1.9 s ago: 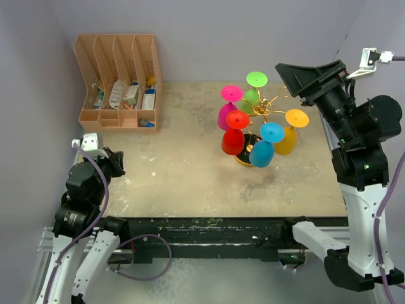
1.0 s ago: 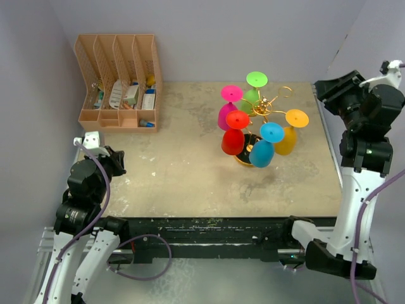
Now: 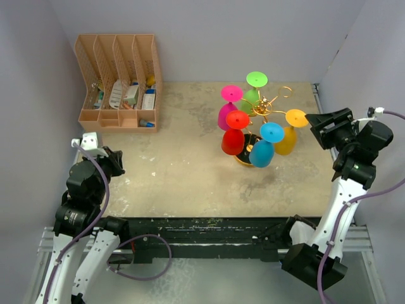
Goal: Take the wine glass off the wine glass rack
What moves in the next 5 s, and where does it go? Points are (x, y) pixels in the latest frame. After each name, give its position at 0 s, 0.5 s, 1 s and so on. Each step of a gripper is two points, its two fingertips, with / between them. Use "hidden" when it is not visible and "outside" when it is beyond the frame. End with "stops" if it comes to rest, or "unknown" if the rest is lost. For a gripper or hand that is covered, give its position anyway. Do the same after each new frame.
yellow wine glass: (289, 133) (289, 133) (293, 132) (296, 128) (295, 124) (294, 121) (285, 116) (288, 121) (313, 114) (316, 87) (243, 56)
robot's left gripper: (119, 151)/(120, 151) (119, 151)/(120, 151) (119, 151)/(120, 151) (119, 151)/(120, 151) (119, 152)/(120, 151) (118, 152)/(119, 152) (118, 152)/(119, 152) (118, 152)/(119, 152) (117, 152)/(119, 152) (111, 154)/(130, 152) (114, 154)/(134, 152)
robot's right gripper: (308, 116)/(312, 127) (301, 121)/(304, 129) (302, 118)/(302, 121) (302, 119)/(302, 119) (302, 116)/(302, 116) (303, 112)/(303, 112) (293, 106)/(293, 106) (293, 111)/(293, 111) (302, 123)/(302, 123) (323, 89)/(323, 89) (240, 56)/(240, 56)

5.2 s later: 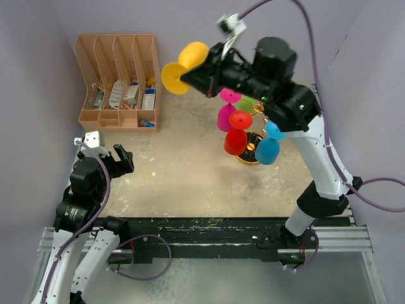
yellow wine glass: (187, 65) (191, 117) (180, 134) (181, 137) (182, 141) (184, 150) (173, 139) (163, 132) (164, 142) stops
robot's left gripper: (109, 156)/(131, 152) (119, 146)/(135, 137) (147, 166)/(156, 156) (158, 168)/(162, 159) (160, 167)/(163, 160) (165, 163)/(165, 163) (166, 158)/(166, 158) (144, 146)/(144, 146) stops
robot's right gripper: (183, 74)/(183, 74) (178, 143)/(178, 143) (170, 165)/(170, 165) (170, 163)/(170, 163) (170, 168)/(170, 168) (167, 177)/(170, 173) (174, 197)/(182, 183) (175, 190)/(187, 171) (153, 114)/(167, 101) (173, 120)/(184, 111) (171, 128)/(181, 120)

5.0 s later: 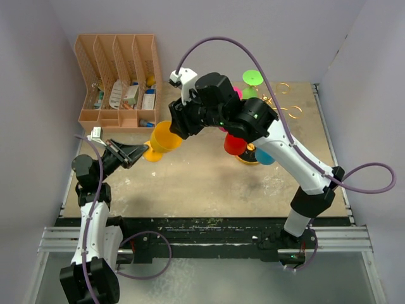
yellow wine glass: (164, 140) (165, 138) (157, 128) (149, 126) (150, 136) (151, 141) (153, 139) stops
robot's left gripper: (147, 146)/(147, 146) (147, 145)/(147, 145) (116, 121)/(124, 115) (102, 120)/(113, 113) (114, 113)/(125, 111) (113, 135)/(126, 135) (110, 140)/(125, 140) (109, 140)/(126, 141) (109, 133)/(129, 134) (132, 124)/(146, 125) (170, 134)/(185, 138)
robot's right gripper: (171, 128)/(180, 120) (174, 127)/(174, 127) (175, 108)/(175, 108) (159, 125)/(159, 125) (159, 126)/(159, 126) (160, 133)/(160, 133) (160, 132)/(161, 132) (155, 131)/(162, 126) (162, 97)/(174, 91) (241, 125)/(254, 124) (255, 145)/(267, 150)

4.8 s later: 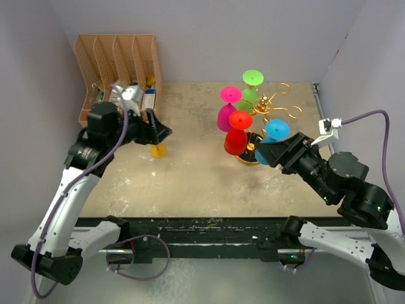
robot's left gripper: (156, 128)/(170, 130) (169, 130)/(184, 134) (166, 134)/(181, 138) (168, 135)/(184, 139) (169, 136)/(184, 140) (167, 137)/(183, 142) (167, 138)/(182, 143) stops
robot's right gripper: (256, 143)/(266, 147) (260, 149)/(270, 156) (254, 157)/(261, 164) (278, 148)/(285, 160) (277, 143)/(285, 154) (223, 123)/(231, 126) (242, 65)/(248, 69) (296, 108)/(301, 114) (284, 128)/(289, 135) (283, 130)/(287, 135) (284, 130)/(284, 131)

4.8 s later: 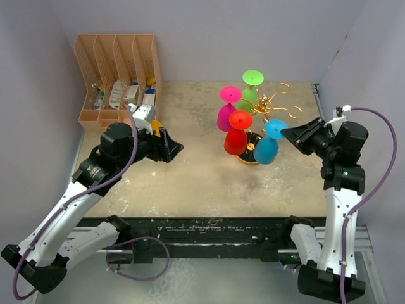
blue wine glass: (270, 143) (278, 139) (274, 136) (272, 136) (273, 130) (275, 127) (276, 127) (271, 125) (268, 127) (265, 134) (263, 141)
robot's left gripper: (167, 141)/(182, 145) (167, 141)/(182, 146) (166, 141)/(181, 146) (165, 142)/(180, 146) (165, 142)/(180, 147) (165, 142)/(180, 146) (165, 142)/(180, 146) (165, 143)/(180, 147) (165, 143)/(180, 147) (166, 144)/(180, 147) (163, 150)/(176, 154)
robot's right gripper: (283, 130)/(285, 132) (284, 129)/(284, 129) (283, 127)/(283, 127) (282, 124)/(282, 124) (282, 118)/(282, 118) (287, 115)/(287, 115) (287, 114)/(287, 114) (282, 113)/(282, 113) (282, 115)/(282, 115) (279, 129)/(279, 129) (272, 145)/(272, 145)

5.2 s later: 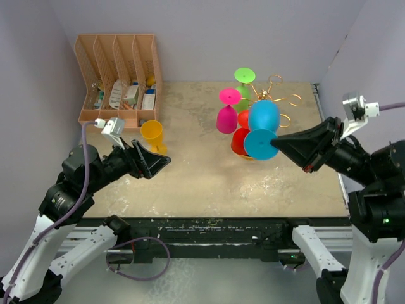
blue wine glass: (263, 127) (230, 107) (200, 116) (193, 123) (193, 123) (194, 132) (191, 145) (172, 157) (158, 169) (156, 173) (156, 175)
robot's left gripper: (157, 155)/(170, 158) (146, 151)/(160, 152) (141, 157)/(150, 149) (161, 159)/(166, 148) (168, 159)/(171, 148) (174, 157)/(175, 153) (173, 157)/(173, 157) (158, 164)/(158, 164) (138, 180)/(138, 180) (134, 183)/(134, 183) (134, 183)/(134, 183)
robot's right gripper: (273, 135)/(273, 135) (211, 117)/(211, 117) (200, 142)/(200, 142) (183, 157)/(183, 157) (177, 165)/(177, 165) (178, 168)/(178, 168) (180, 178)/(185, 167) (194, 178)/(202, 163) (186, 181)/(197, 160) (171, 149)/(183, 133) (168, 157)/(178, 141)

